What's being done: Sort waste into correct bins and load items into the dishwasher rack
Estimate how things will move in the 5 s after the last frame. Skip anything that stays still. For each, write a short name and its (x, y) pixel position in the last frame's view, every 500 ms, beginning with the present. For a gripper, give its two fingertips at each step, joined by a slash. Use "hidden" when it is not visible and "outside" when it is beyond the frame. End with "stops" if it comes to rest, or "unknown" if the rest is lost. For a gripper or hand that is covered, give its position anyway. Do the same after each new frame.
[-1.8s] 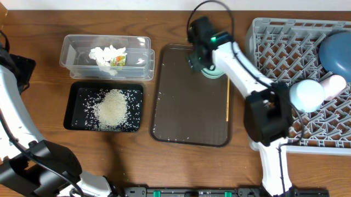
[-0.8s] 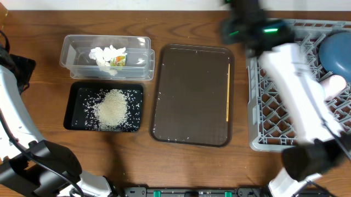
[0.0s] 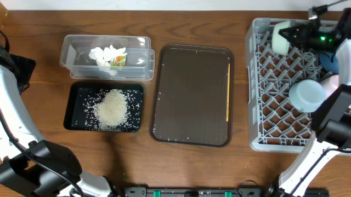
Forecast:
pale green bowl: (281, 38) (295, 44) (297, 45) (299, 50) (300, 55) (301, 58) (301, 60) (302, 62) (302, 62) (302, 63) (304, 65)
robot's right gripper: (280, 32)/(280, 32) (296, 38)/(296, 38) (298, 42)/(298, 43) (317, 49)/(319, 51) (337, 43)/(341, 47) (306, 32)/(309, 33) (303, 49)/(303, 49) (307, 58)/(307, 58) (309, 48)/(309, 48) (304, 54)/(304, 54) (311, 66)/(311, 66)

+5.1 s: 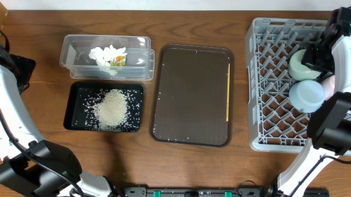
robot's right gripper: (313, 68)/(313, 68) (316, 63)/(316, 63) (320, 67)/(320, 67) (313, 67)/(313, 67) (305, 59)/(305, 59) (306, 68)/(306, 68) (323, 71)/(323, 71) (310, 102)/(310, 102) (316, 90)/(318, 92) (315, 85)/(315, 85) (309, 86)/(309, 86)

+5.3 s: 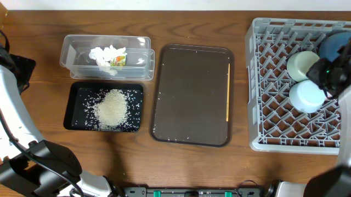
wooden chopstick: (228, 92) (228, 92) (228, 92) (228, 92) (228, 92) (228, 92) (228, 93) (227, 93) (224, 93) (243, 77) (258, 69)
robot's right gripper: (315, 72)/(316, 73) (235, 57)/(248, 59) (214, 79)/(227, 79) (214, 89)/(226, 90) (215, 88)/(226, 89) (217, 84)/(229, 84) (218, 84)/(230, 84) (217, 86)/(229, 87) (221, 87)/(223, 87) (228, 73)/(228, 73) (281, 50)/(281, 50)

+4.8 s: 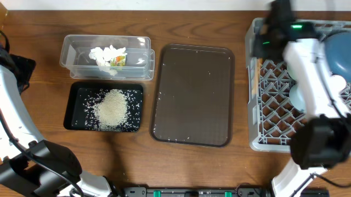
wooden chopstick: (257, 67) (259, 71) (262, 76) stops
robot's right gripper: (265, 51)/(265, 51) (273, 51)/(274, 51) (260, 56)/(273, 58) (262, 75)/(277, 78) (243, 117)/(271, 116) (245, 128)/(273, 128) (243, 118)/(271, 115) (240, 119)/(267, 112) (258, 112)/(288, 112) (260, 112)/(292, 111) (260, 112)/(292, 111)

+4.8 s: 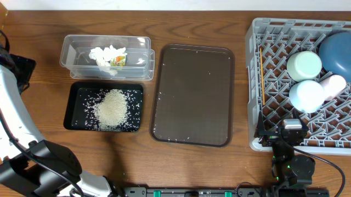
robot's left gripper: (14, 101)/(24, 73) (14, 101)/(25, 73) (17, 106)/(28, 78) (38, 118)/(55, 92) (86, 122)/(106, 103) (83, 123)/(106, 109) (95, 113)/(118, 107) (95, 115)/(120, 110) stops

